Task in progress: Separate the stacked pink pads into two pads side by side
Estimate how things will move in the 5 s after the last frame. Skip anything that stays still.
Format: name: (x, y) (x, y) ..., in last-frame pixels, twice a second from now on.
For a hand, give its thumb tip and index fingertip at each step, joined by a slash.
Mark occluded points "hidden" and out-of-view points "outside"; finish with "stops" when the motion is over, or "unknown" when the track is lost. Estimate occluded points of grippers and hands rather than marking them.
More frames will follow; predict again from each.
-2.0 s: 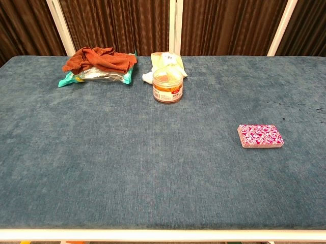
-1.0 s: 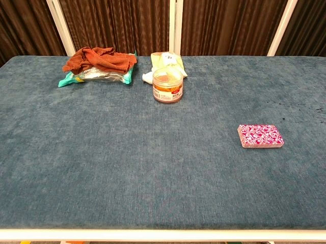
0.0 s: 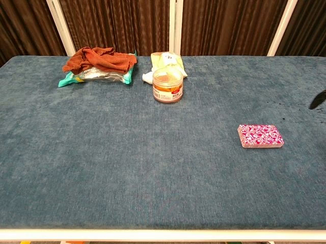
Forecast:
pink patterned pad: (261, 135) (261, 135) (261, 135) (261, 135) (261, 135) (261, 135) (261, 134) (263, 130) (267, 123) (291, 117) (316, 123)
right robot hand: (325, 143)/(310, 108) (292, 145)/(270, 111) (273, 146)/(253, 115) (267, 149)/(248, 118) (263, 149)/(246, 121) (264, 147)/(248, 124) (265, 146)/(250, 125) (266, 141)/(253, 120) (270, 134)/(257, 112) (295, 129)/(283, 107) (319, 134)/(308, 113)

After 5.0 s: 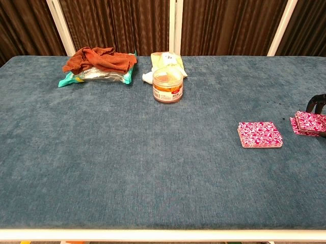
pink patterned pad: (260, 135) (260, 135) (260, 135) (260, 135) (260, 135) (260, 135) (259, 135) (259, 135) (259, 134) (256, 128) (249, 115)
right robot hand: (319, 134)/(308, 113) (319, 139)/(299, 96) (301, 132)/(278, 87) (282, 149)/(253, 111) (272, 149)/(248, 115) (268, 148)/(248, 120) (265, 147)/(249, 125) (264, 148)/(249, 127) (265, 146)/(250, 126) (261, 140)/(246, 119) (253, 128)/(238, 106)

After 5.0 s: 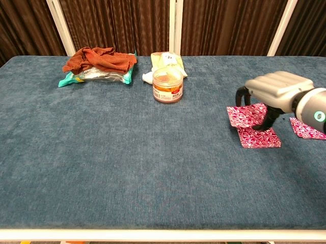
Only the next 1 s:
pink patterned pad: (249, 115) (225, 109) (218, 116)
right robot hand: (253, 128)/(238, 106) (228, 121)/(213, 101) (224, 126)/(202, 92)

